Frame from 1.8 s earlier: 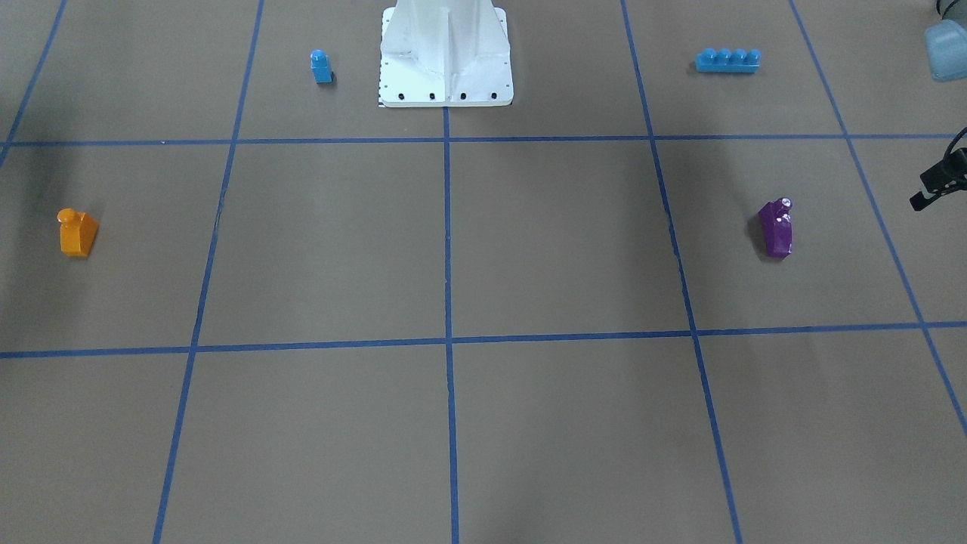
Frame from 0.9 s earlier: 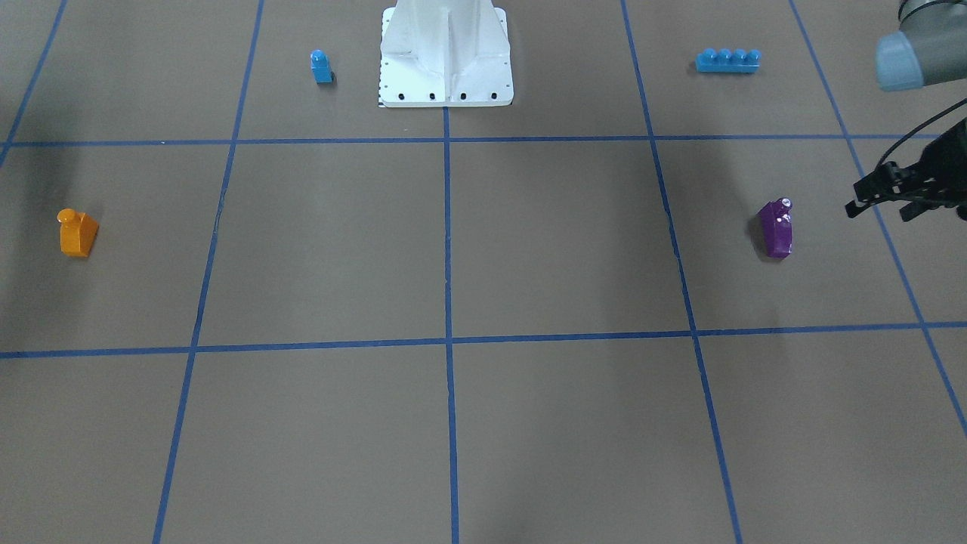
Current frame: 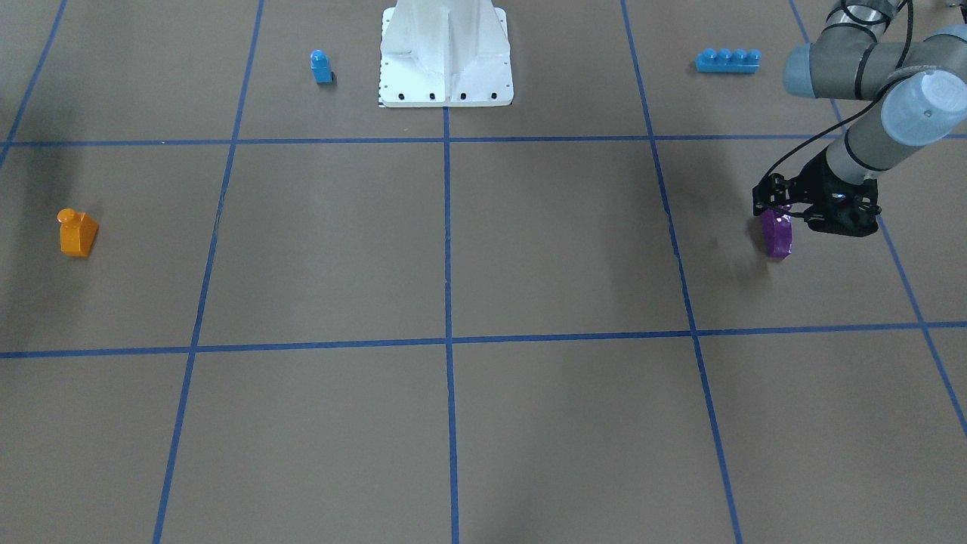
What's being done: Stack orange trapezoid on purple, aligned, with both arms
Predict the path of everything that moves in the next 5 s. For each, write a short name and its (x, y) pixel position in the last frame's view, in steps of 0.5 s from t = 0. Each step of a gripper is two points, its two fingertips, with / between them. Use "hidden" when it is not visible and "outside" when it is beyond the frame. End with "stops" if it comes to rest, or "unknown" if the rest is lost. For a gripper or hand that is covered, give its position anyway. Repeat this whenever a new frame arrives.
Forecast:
purple trapezoid block: (775, 228) (776, 228) (754, 233) (727, 239) (667, 242) (584, 242) (502, 242) (456, 244) (453, 248) stops
robot's left gripper: (804, 218)/(757, 212) (807, 224)/(764, 217) (789, 224)/(771, 221) (738, 229)/(721, 227) (623, 235)/(605, 231) (523, 217)/(503, 215) (474, 225)/(454, 224) (461, 241)/(442, 241) stops

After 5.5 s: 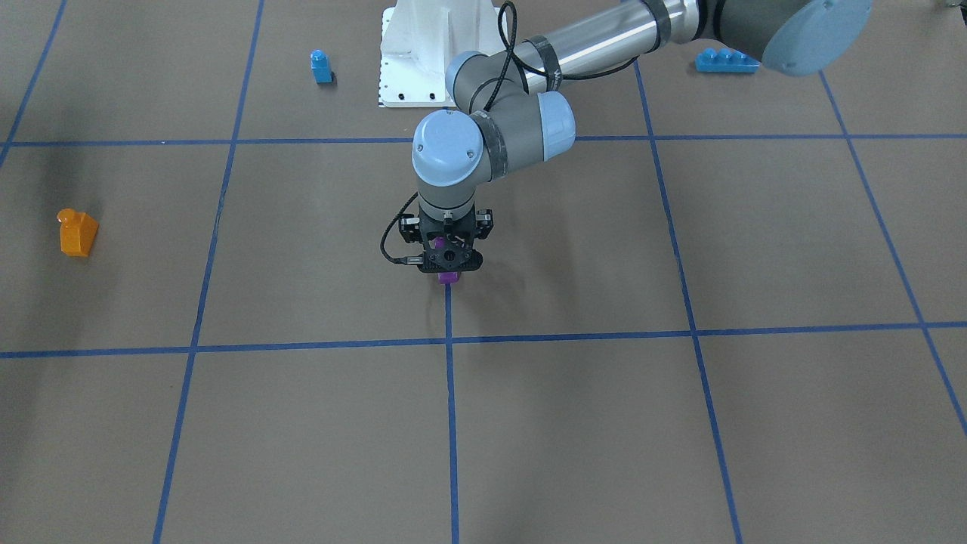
orange trapezoid block: (77, 233) (77, 233) (77, 233) (78, 232) (80, 232) (81, 231) (116, 229) (189, 225) (283, 221) (376, 217) (437, 216)
robot's left gripper: (463, 243)/(430, 244) (463, 237)/(410, 238) (461, 236)/(406, 238) (461, 237)/(405, 239) (459, 235)/(404, 238) (459, 236)/(404, 239) (468, 233)/(411, 235) (573, 218)/(519, 217) (654, 221)/(600, 218) (667, 220)/(613, 218) (667, 219)/(613, 217)
robot's right gripper: outside (26, 218)/outside (88, 229)/(31, 234) (93, 232)/(37, 232) (94, 234)/(39, 233) (97, 235)/(67, 232) (122, 224)/(102, 223) (242, 227)/(222, 225) (416, 199)/(395, 199) (448, 212)/(428, 214) (448, 222)/(428, 224)

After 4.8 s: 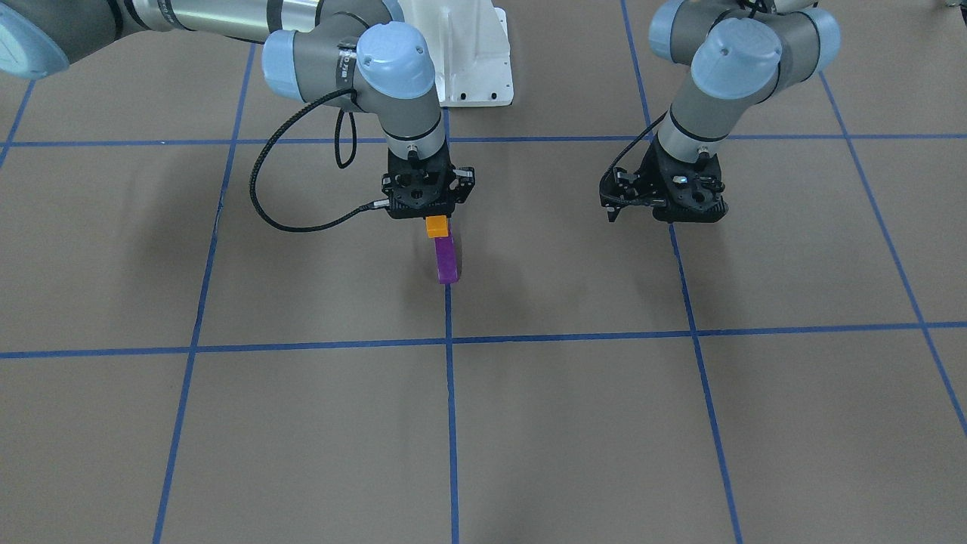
robot's left gripper: (667, 219)/(613, 217) (666, 219)/(613, 217) (666, 219)/(613, 217) (665, 219)/(612, 217) (665, 219)/(611, 217) (665, 219)/(611, 217) (664, 219)/(611, 217) (662, 218)/(609, 217) (660, 217)/(607, 216) (660, 216)/(607, 215) (695, 215)/(640, 212)
robot's right gripper: (448, 219)/(429, 220) (447, 226)/(427, 229) (451, 226)/(431, 229) (451, 226)/(432, 229) (450, 229)/(431, 233) (453, 231)/(433, 234) (452, 232)/(433, 235) (451, 233)/(432, 236) (465, 226)/(419, 234) (463, 221)/(410, 231) (379, 204)/(319, 210)

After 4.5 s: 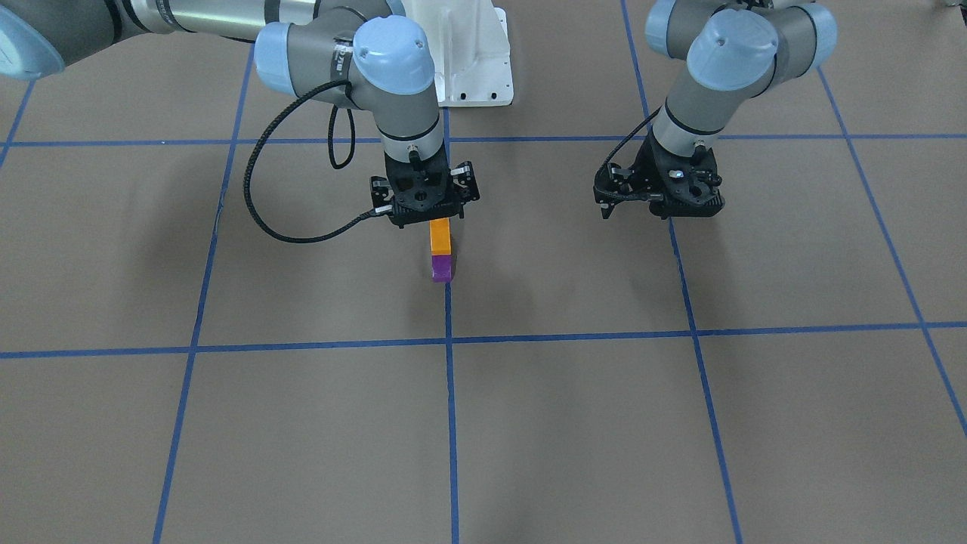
robot's left gripper: (660, 216)/(607, 215) (703, 216)/(647, 212) (841, 221)/(781, 211) outside/(921, 227) outside/(954, 227) outside/(963, 225) outside outside outside stops
robot's right gripper: (461, 220)/(406, 229) (366, 204)/(306, 210) (160, 219)/(90, 226) outside outside outside outside outside outside outside outside

